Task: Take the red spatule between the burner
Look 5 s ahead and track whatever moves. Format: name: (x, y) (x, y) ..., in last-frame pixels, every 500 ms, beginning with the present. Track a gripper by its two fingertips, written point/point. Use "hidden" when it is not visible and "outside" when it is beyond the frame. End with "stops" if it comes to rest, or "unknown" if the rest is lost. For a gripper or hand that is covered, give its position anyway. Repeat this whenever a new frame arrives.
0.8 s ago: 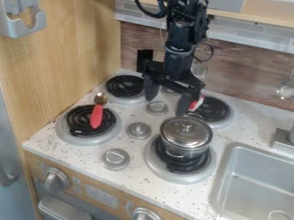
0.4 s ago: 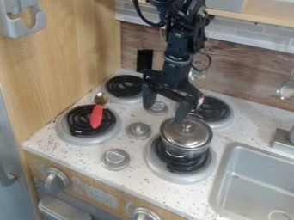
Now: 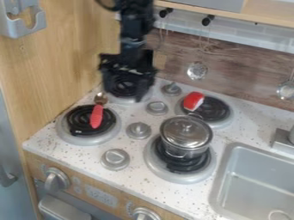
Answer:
red-handled metal spoon: (98, 111) (98, 111) (98, 111) (94, 112) (93, 106) (146, 90) (158, 93) (150, 101) (140, 109) (131, 117) (125, 121)
black robot gripper: (107, 92)/(139, 101) (84, 106)/(115, 111) (73, 126)/(106, 129) (82, 127)/(100, 129) (82, 122)/(96, 123) (133, 102)/(147, 107) (144, 104)/(157, 109) (136, 113)/(149, 119) (124, 117)/(142, 124) (112, 120)/(136, 128) (105, 122)/(133, 131)

